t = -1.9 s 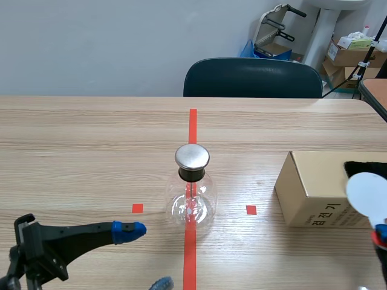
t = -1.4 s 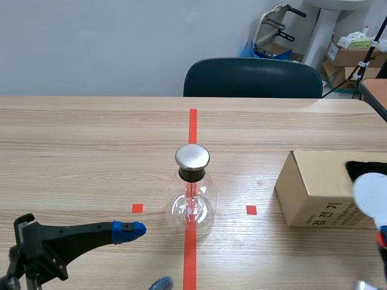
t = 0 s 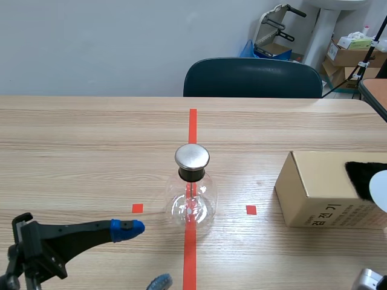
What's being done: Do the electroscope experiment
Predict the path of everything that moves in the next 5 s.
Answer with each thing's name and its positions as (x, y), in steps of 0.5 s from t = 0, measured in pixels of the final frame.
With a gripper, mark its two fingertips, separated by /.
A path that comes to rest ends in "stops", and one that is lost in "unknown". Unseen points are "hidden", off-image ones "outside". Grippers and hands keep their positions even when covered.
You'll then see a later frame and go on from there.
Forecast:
white round paddle: (386, 193) (386, 193) (386, 163) (372, 114) (313, 86) (282, 100) (273, 123) (267, 124) stops
robot's left gripper: (145, 235)/(166, 276) (147, 227)/(157, 242) (147, 222)/(147, 222) (153, 213)/(153, 213) (160, 213)/(160, 213) (165, 215)/(165, 215) stops
robot's right gripper: outside outside outside outside (310, 113)/(310, 112) (279, 125)/(279, 124) (269, 146)/(269, 145) (264, 147)/(264, 147) stops

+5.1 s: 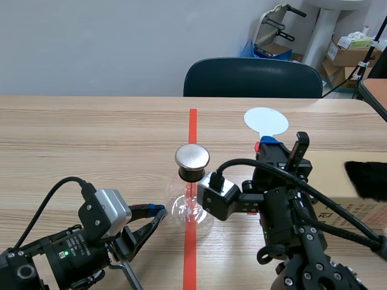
white round paddle: (266, 124) (266, 124) (266, 124) (266, 124) (264, 123) (249, 128) (226, 136) (205, 148) (190, 154) (196, 152) (225, 141)
robot's right gripper: (264, 147)/(264, 147) (264, 147)/(264, 147) (264, 147)/(264, 147) (264, 147)/(264, 147) (264, 147)/(264, 147) (254, 152)/(254, 151) (233, 165)/(234, 164) (217, 177)/(217, 176) (207, 184)/(207, 183) (207, 183)/(207, 183) (229, 173)/(229, 172)

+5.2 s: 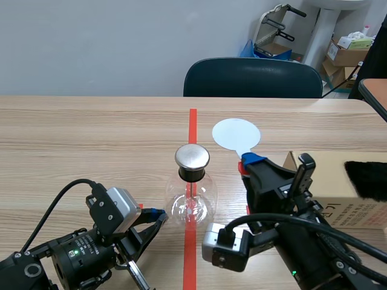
white round paddle: (237, 137) (291, 130) (265, 133) (217, 144) (197, 155) (225, 144) (283, 134) (298, 132) stops
robot's right gripper: (247, 165)/(247, 164) (293, 157)/(293, 156) (268, 160)/(268, 159) (222, 176)/(222, 175) (212, 185)/(212, 184) (233, 173)/(233, 172) (289, 159)/(289, 158) (298, 158)/(299, 158) stops

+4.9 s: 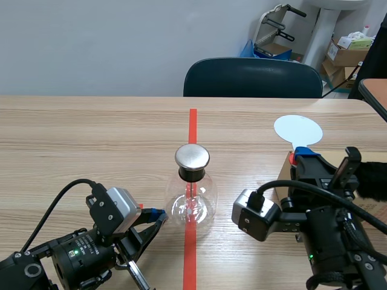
white round paddle: (298, 132) (298, 132) (285, 134) (223, 143) (193, 156) stops
robot's right gripper: (298, 158)/(299, 158) (298, 158)/(299, 158) (298, 158)/(298, 158) (233, 173)/(233, 172) (211, 185)/(211, 184) stops

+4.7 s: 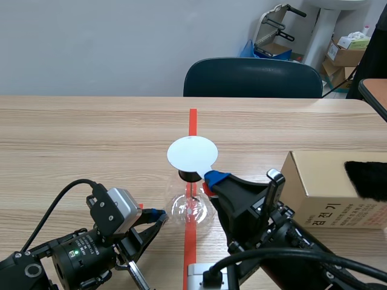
white round paddle: (193, 156) (193, 156) (227, 143) (226, 143) (225, 143) (213, 147) (193, 157) (198, 155) (270, 133) (301, 132) (252, 137)
robot's right gripper: (211, 185)/(211, 184) (211, 185)/(211, 184) (236, 171)/(236, 170) (295, 158)/(296, 158) (290, 159)/(290, 158) (227, 175)/(227, 174) (210, 185)/(210, 185) (214, 183)/(214, 182) (273, 161)/(273, 160) (300, 158)/(300, 158) (260, 164)/(260, 163)

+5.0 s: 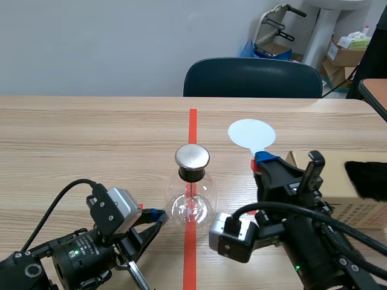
white round paddle: (252, 137) (213, 151) (189, 159) (195, 156) (226, 146) (257, 143) (288, 140) (287, 142) (286, 142) (286, 141) (293, 144)
robot's left gripper: (167, 217)/(167, 217) (167, 217)/(167, 217) (167, 217)/(167, 217) (167, 217)/(167, 217) (167, 217)/(167, 217) (167, 217)/(167, 217) (167, 217)/(167, 217) (167, 217)/(167, 217) (167, 217)/(167, 217) (167, 217)/(167, 217) (156, 205)/(162, 212)
robot's right gripper: (260, 164)/(260, 163) (212, 184)/(212, 183) (207, 188)/(207, 187) (207, 188)/(207, 187) (251, 166)/(251, 165) (291, 159)/(291, 158) (290, 165)/(290, 164) (288, 167)/(288, 166) (288, 167)/(288, 166) (288, 167)/(288, 166) (292, 158)/(292, 157)

